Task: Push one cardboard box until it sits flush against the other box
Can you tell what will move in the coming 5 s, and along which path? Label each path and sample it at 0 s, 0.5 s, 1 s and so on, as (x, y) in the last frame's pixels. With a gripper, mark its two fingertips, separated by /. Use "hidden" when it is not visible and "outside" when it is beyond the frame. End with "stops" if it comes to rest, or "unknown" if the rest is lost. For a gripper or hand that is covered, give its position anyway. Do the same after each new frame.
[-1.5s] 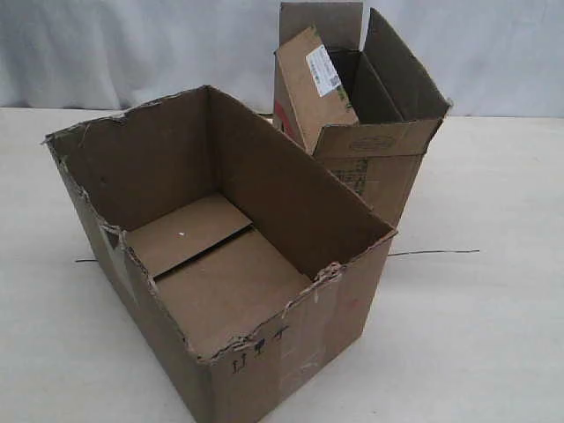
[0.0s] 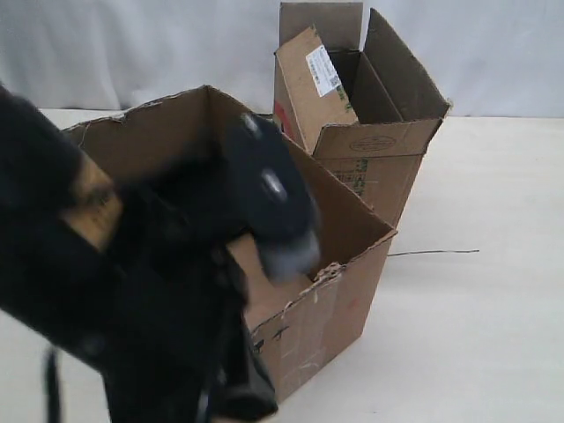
large cardboard box with torn edges: (220, 247) (211, 231) (193, 192) (189, 164) (188, 161) (187, 157) (187, 156) (202, 152) (209, 149) stops
robot's left gripper: (271, 415)/(271, 415) (213, 367)/(213, 367) (154, 281)/(154, 281) (164, 222)/(164, 222) (160, 217)/(160, 217) outside (42, 178)/(42, 178) (145, 160)/(145, 160) (150, 155)/(150, 155) outside outside

